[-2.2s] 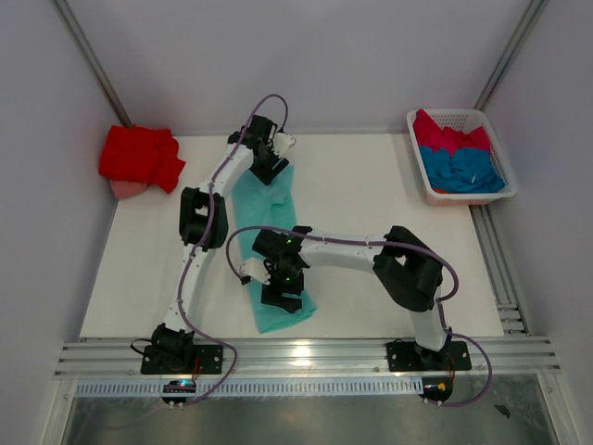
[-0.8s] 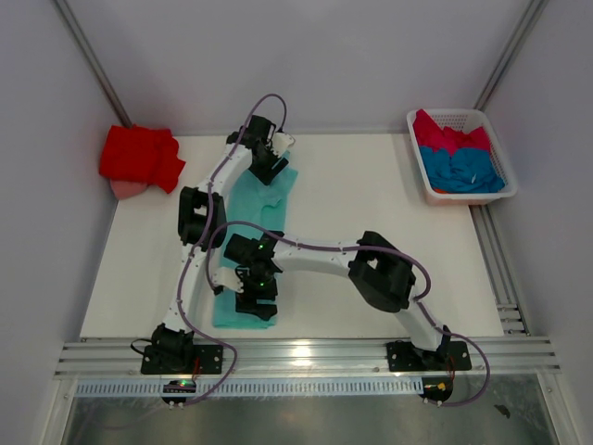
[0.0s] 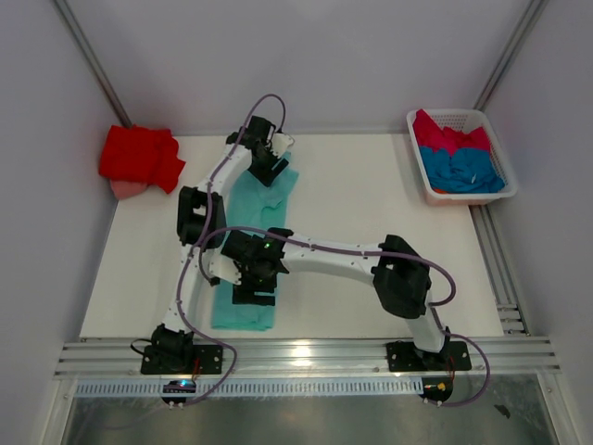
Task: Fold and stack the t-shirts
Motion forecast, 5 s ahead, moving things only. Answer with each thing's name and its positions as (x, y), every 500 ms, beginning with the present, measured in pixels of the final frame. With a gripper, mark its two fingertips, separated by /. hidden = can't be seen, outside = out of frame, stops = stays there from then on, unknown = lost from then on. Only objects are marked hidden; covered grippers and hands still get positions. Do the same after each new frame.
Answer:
robot's left gripper: (257, 172)/(271, 185) (249, 140)/(270, 155) (194, 132)/(223, 145) (169, 170)/(200, 179) (175, 191)/(205, 197) (176, 192)/(205, 198) (175, 190)/(204, 197) (176, 190)/(205, 197) (179, 192)/(208, 200) (184, 194)/(211, 202) (216, 227)/(232, 240)
robot's right gripper: (263, 304)/(263, 277) (287, 256)/(297, 229) (295, 227)/(308, 203) (257, 206)/(269, 184) (257, 244)/(262, 224) (244, 266)/(246, 244) (239, 270)/(241, 249) (239, 268)/(242, 249) (241, 258)/(245, 236) (241, 217)/(251, 195) (251, 218)/(264, 201)

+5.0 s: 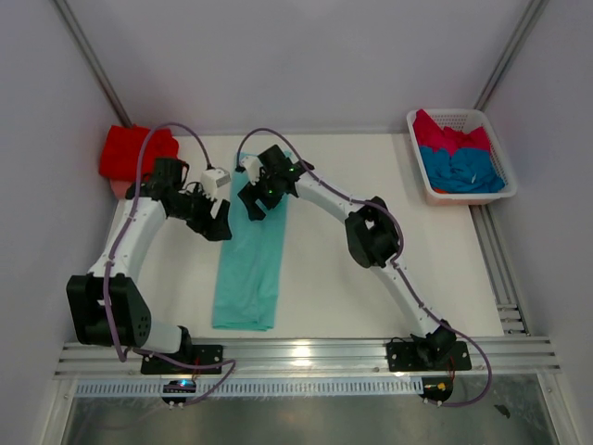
teal t-shirt: (254, 240) (254, 240) (262, 238) (271, 236) (282, 233) (294, 229) stops
robot's left gripper: (215, 224)/(231, 237) (233, 262)/(238, 275) (244, 279)/(249, 293) (249, 276)/(255, 289) (272, 270)/(277, 284) (295, 267)/(300, 281) (302, 272)/(307, 286) (306, 258)/(311, 275) (287, 229)/(297, 252) (249, 253)/(260, 281) (245, 271)/(252, 299)
robot's right gripper: (251, 218)/(264, 201) (250, 218)/(265, 201) (254, 219)/(270, 203) (259, 218)/(275, 202) (279, 212)/(297, 198) (288, 208)/(307, 195) (292, 210)/(311, 195) (295, 192)/(316, 176) (314, 162)/(341, 146) (358, 223)/(383, 202) (361, 279)/(375, 252)

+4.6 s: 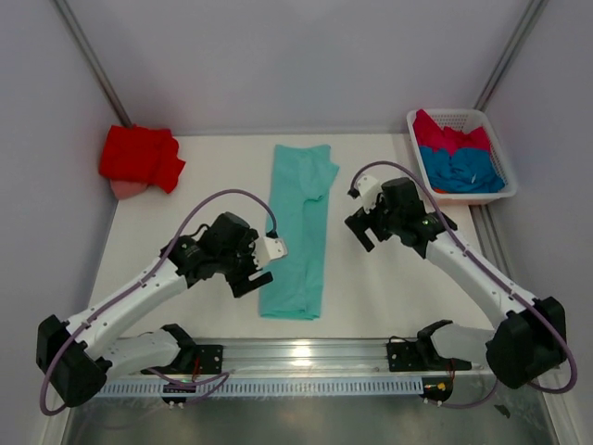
robot's left gripper: (247, 260)/(256, 288) (251, 271)/(259, 298) (247, 250)/(260, 261) (225, 227)/(242, 226) (160, 205)/(186, 196) (134, 180)/(159, 162) (199, 221)/(207, 207) (239, 225)/(249, 223) (226, 238)/(250, 242) (239, 252)/(263, 257) (237, 248)/(258, 266)
robot's right gripper: (358, 236)/(381, 214) (357, 286)/(369, 260) (346, 299)/(350, 278) (350, 249)/(370, 225) (456, 186)/(496, 192) (479, 163)/(516, 172) (355, 248)/(365, 233) (355, 237)/(377, 226) (346, 260)/(368, 250) (348, 263)/(370, 253) (354, 246)/(378, 230)

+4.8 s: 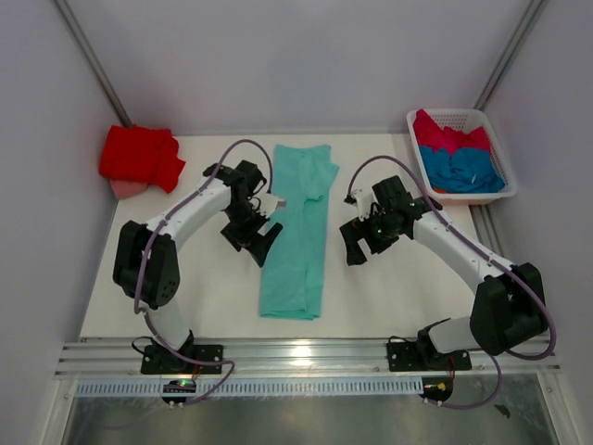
robot's left gripper: (240, 250)/(262, 265) (240, 242)/(256, 270) (254, 258)/(260, 291) (270, 263)/(275, 296) (269, 266)/(273, 300) (261, 252)/(270, 286) (239, 224)/(258, 232) (243, 250)/(257, 256) (245, 265)/(259, 270) (250, 266)/(263, 267) (254, 275)/(266, 272)
robot's right gripper: (349, 262)/(371, 248) (366, 186)/(397, 171) (377, 178)/(408, 164) (399, 183)/(430, 170) (395, 195)/(422, 182) (383, 229)/(403, 209) (375, 253)/(391, 233) (368, 270)/(376, 251) (347, 281)/(354, 262) (336, 284)/(344, 267) (322, 283)/(331, 271)

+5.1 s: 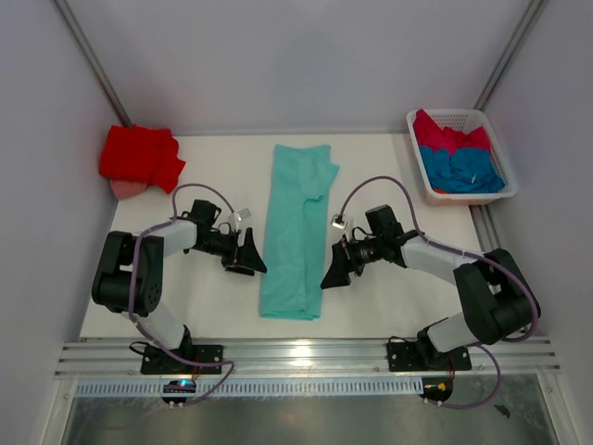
robot's left gripper: (254, 273)/(266, 270) (256, 275)/(267, 268) (256, 270)/(266, 266) (252, 255)/(263, 273) (259, 283)/(263, 309) (266, 293)/(266, 320) (271, 296)/(270, 323) (279, 297)/(278, 324) (284, 302)/(283, 329) (276, 298)/(276, 325) (264, 291)/(267, 318)
robot's right gripper: (321, 285)/(330, 274) (320, 291)/(327, 285) (316, 290)/(326, 279) (329, 264)/(344, 239) (345, 285)/(358, 255) (365, 246)/(389, 223) (373, 242)/(399, 222) (372, 242)/(398, 222) (372, 242)/(397, 222) (358, 256)/(380, 232) (347, 301)/(352, 269)

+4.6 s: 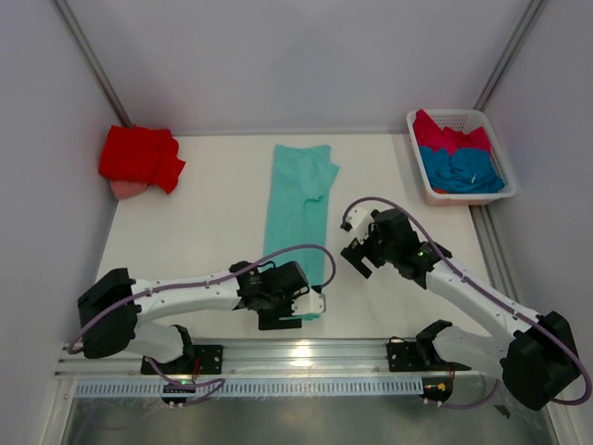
robot's left gripper: (273, 295)/(274, 322) (263, 293)/(266, 320) (254, 303)/(256, 329) (265, 296)/(267, 322) (284, 305)/(283, 329) (293, 302)/(294, 326) (290, 305)/(291, 329) (289, 309)/(290, 332) (293, 306)/(295, 325) (291, 301)/(293, 312) (292, 304)/(292, 305)
robot's right gripper: (355, 261)/(374, 235) (346, 309)/(347, 276) (340, 330)/(334, 298) (353, 250)/(374, 224) (379, 223)/(409, 206) stops

